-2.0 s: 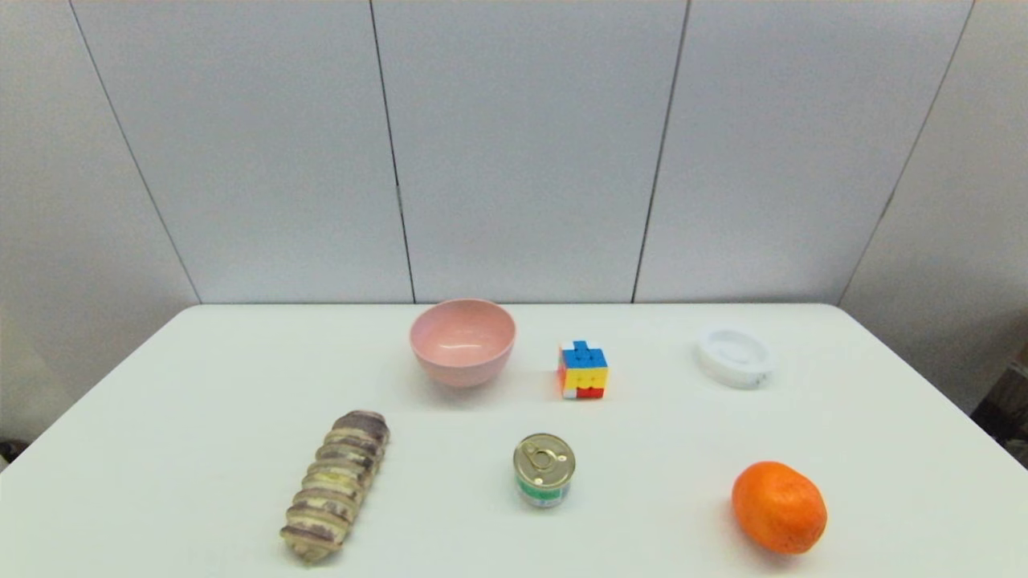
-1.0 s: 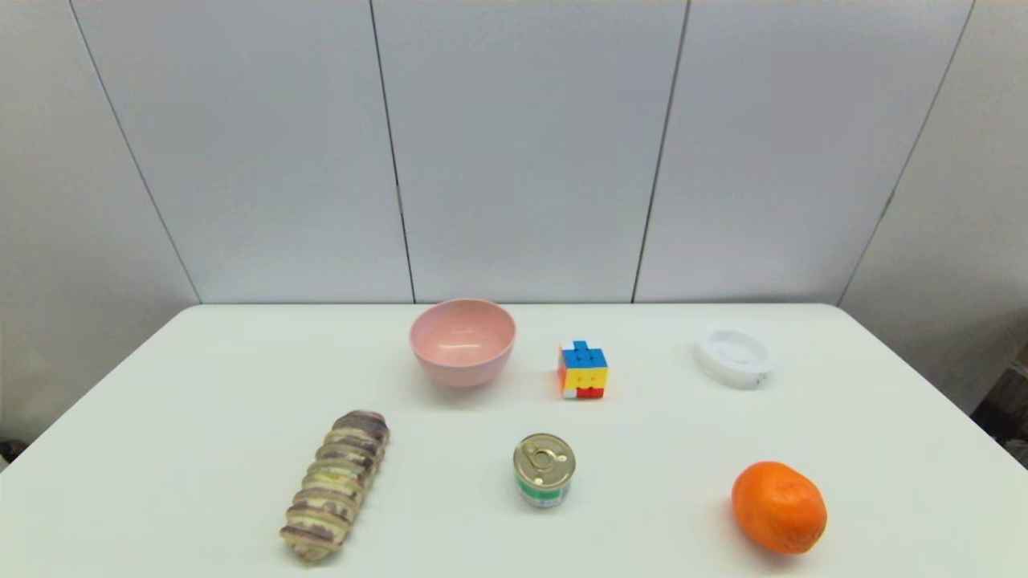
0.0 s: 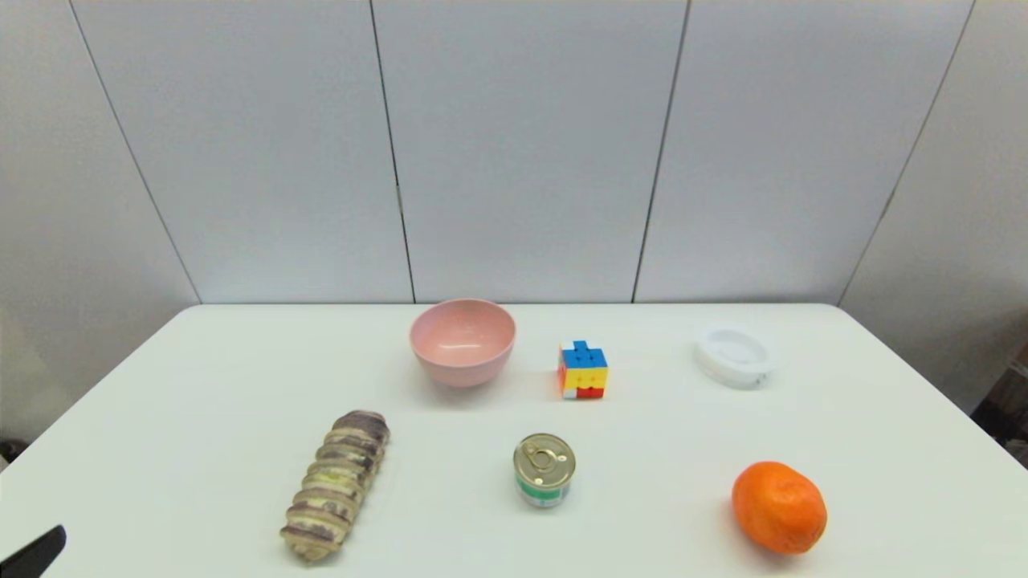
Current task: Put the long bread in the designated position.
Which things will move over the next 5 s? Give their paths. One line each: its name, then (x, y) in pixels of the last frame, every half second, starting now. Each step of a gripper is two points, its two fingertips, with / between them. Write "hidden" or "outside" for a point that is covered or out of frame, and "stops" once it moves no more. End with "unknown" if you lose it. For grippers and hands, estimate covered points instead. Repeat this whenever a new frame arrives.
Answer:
long striped bread: (337, 485) (337, 485) (337, 485) (337, 485) (338, 484) (343, 481) (349, 477) (356, 417) (316, 311) (347, 286) (378, 261)
robot's left gripper: outside/(60, 524) (109, 370)/(206, 387) (252, 401)/(326, 416) (282, 441)/(353, 460) (301, 456)/(369, 479) (311, 464)/(367, 485) (345, 463)/(350, 465) (353, 406)/(357, 408) (308, 303)/(312, 305) (311, 251)/(313, 255) (369, 246)/(369, 250)

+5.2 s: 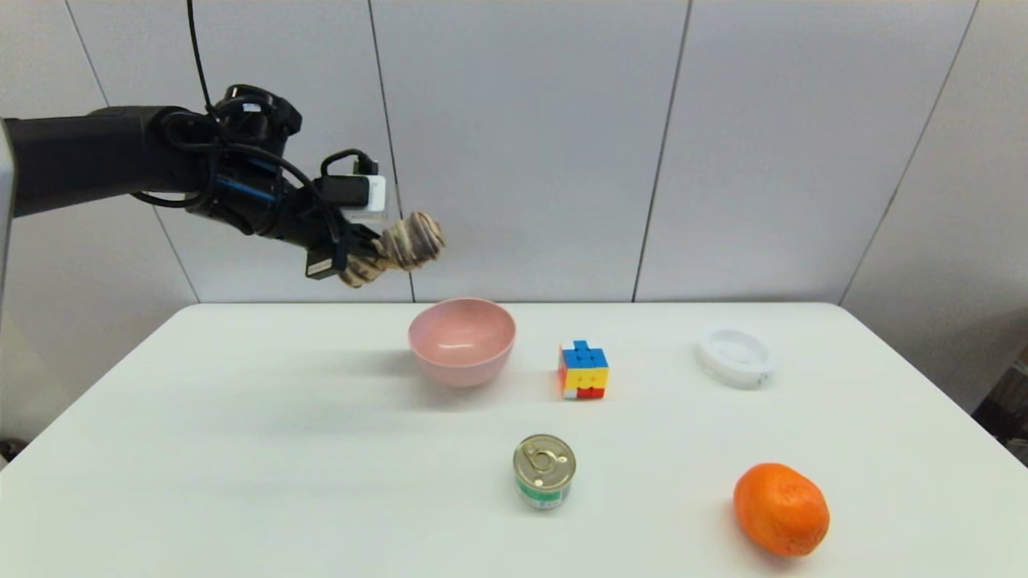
long striped bread: (390, 250) (422, 252) (453, 253) (477, 254) (469, 257) (461, 261) (462, 268) (464, 275) (464, 279) stops
robot's left gripper: (380, 248)/(380, 252) (408, 230)/(408, 234) (450, 227)/(450, 231) (468, 252)/(469, 255) (466, 256)/(466, 260) (452, 256)/(452, 259) (454, 270)/(454, 273) (454, 273)/(454, 277) (455, 274)/(455, 277) (455, 261)/(455, 282) (455, 250)/(455, 293)

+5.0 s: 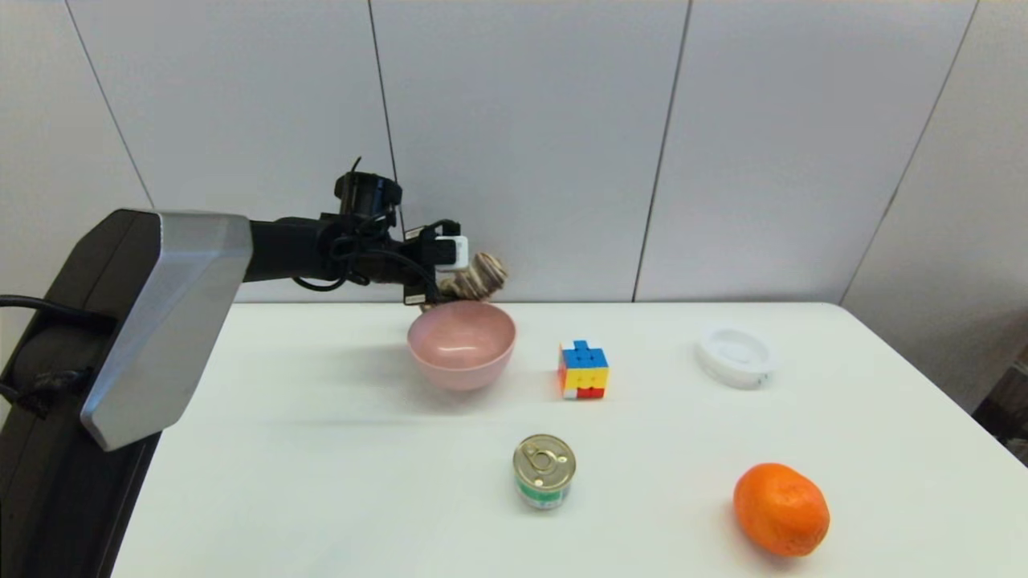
long striped bread: (461, 286) (470, 306) (477, 325) stops
robot's left gripper: (455, 250)/(455, 293) (455, 245)/(455, 297) (454, 235)/(455, 291) (438, 217)/(442, 275) (386, 185)/(403, 249) (291, 218)/(337, 290) (134, 317)/(231, 381) outside/(106, 507) outside outside outside

